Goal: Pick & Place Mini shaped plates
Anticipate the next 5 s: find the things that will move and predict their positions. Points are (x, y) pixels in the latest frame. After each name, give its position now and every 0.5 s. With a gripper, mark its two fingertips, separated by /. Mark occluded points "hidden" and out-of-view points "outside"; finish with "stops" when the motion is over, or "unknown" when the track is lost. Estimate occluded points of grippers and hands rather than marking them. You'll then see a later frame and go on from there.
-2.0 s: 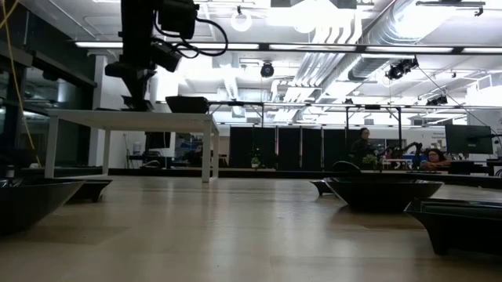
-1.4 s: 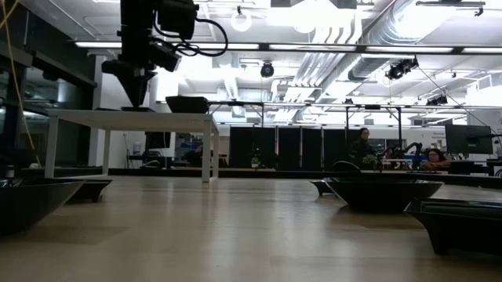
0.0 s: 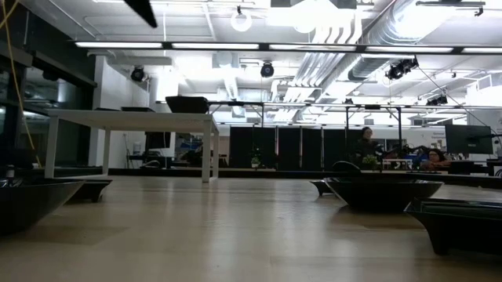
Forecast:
robot's left gripper: (156, 27)/(155, 26) outside outside outside outside outside stops
robot's right gripper: outside outside (347, 26)/(348, 47) (354, 111)/(358, 127) (348, 146)/(359, 153) (355, 172)/(363, 175) (350, 172)/(358, 175) (351, 181)/(358, 183) (351, 185)/(358, 187) (356, 193)/(361, 195) (358, 193)/(361, 194)

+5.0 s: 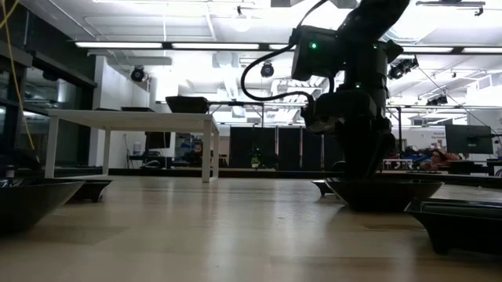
small black square dish: (336, 188) (333, 181) (317, 140) (307, 53) (297, 1) hidden hidden hidden hidden hidden hidden
robot's right gripper: (358, 193)/(361, 194) (352, 178)/(352, 178) (334, 138)/(334, 138) (291, 46)/(291, 46) outside outside outside outside stops

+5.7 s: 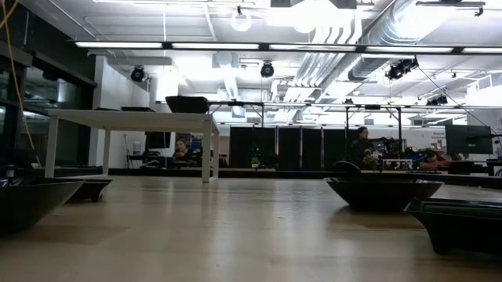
small black square dish: hidden hidden hidden hidden hidden hidden hidden hidden (151, 38) (147, 62) (138, 84)
robot's left gripper: outside outside outside outside outside outside outside outside (139, 37)/(139, 37) (137, 60)/(137, 60) (124, 78)/(124, 78)
robot's right gripper: outside outside outside outside outside outside outside outside outside outside (325, 1)/(331, 2)

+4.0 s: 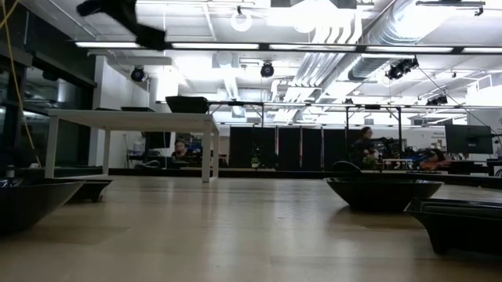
small black square dish: (151, 38) (147, 62) (138, 84) (135, 95) (135, 96) (137, 99) (139, 101) (139, 106) stops
robot's left gripper: (139, 37)/(139, 37) (137, 60)/(137, 60) (124, 78)/(124, 78) (124, 89)/(124, 89) (122, 90)/(122, 90) (125, 91)/(125, 91) (127, 96)/(127, 96) (127, 97)/(129, 96) (126, 97)/(130, 95) (134, 91)/(137, 88) (132, 58)/(134, 56)
robot's right gripper: outside outside (325, 1)/(331, 2) (328, 7)/(333, 7) (328, 7)/(334, 8) (329, 12)/(334, 11) (329, 12)/(335, 12) (330, 13)/(335, 13) (330, 13)/(335, 13) (328, 12)/(333, 13) (328, 13)/(332, 16)

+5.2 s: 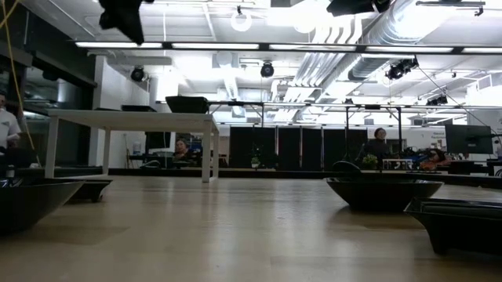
robot's left gripper: (141, 45)/(143, 42) (153, 11)/(153, 8) outside outside outside outside outside outside outside stops
robot's right gripper: (327, 12)/(332, 16) (312, 5)/(317, 12) outside/(285, 4) (294, 35)/(295, 48) (389, 68)/(374, 87) (396, 125)/(382, 138) (386, 161)/(375, 171) (394, 166)/(381, 175) (405, 180)/(389, 187) (396, 186)/(384, 190) (392, 187)/(389, 188)

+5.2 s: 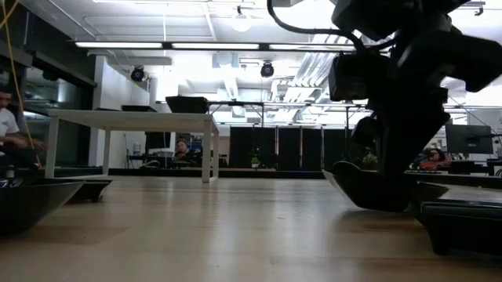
black flared bowl: (384, 192) (335, 157) (278, 78) (255, 21) (260, 5) (264, 6) (266, 9) (263, 11) (259, 15) (256, 13) (255, 12)
robot's left gripper: outside outside outside outside outside (227, 7)/(230, 3) (238, 23)/(242, 19) stops
robot's right gripper: (387, 184)/(386, 184) (353, 154)/(353, 154) (303, 89)/(303, 89) (273, 32)/(273, 32) (279, 6)/(279, 6) (283, 5)/(283, 5) (284, 14)/(284, 14) (279, 16)/(279, 16) (273, 21)/(273, 21) (273, 17)/(273, 17) (273, 17)/(273, 17)

